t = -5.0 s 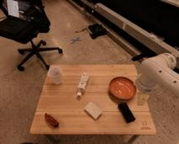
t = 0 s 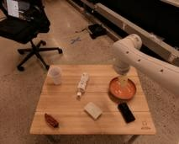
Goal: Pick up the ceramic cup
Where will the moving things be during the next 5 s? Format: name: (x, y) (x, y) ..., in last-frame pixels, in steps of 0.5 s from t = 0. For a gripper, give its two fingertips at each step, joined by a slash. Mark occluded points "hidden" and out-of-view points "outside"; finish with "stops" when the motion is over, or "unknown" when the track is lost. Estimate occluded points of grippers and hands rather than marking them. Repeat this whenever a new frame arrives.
robot's right gripper: (119, 86)/(110, 69) (112, 82)/(102, 67) (105, 81)/(94, 66) (101, 81)/(90, 67) (97, 81)/(84, 67) (91, 80)/(78, 66) (85, 79)/(72, 66) (82, 79)/(68, 66) (81, 78)/(67, 66) (74, 78)/(60, 66) (70, 78)/(56, 67)

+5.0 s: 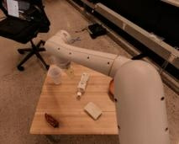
robot's right gripper: (70, 78)/(56, 67) (67, 79)/(53, 68) (66, 79)/(51, 69) (65, 79)/(50, 69) (64, 79)/(50, 69) (63, 79)/(49, 69) (62, 79)/(49, 69) (62, 79)/(49, 69) (62, 79)/(49, 70) (62, 79)/(49, 70) (64, 81)/(51, 72)

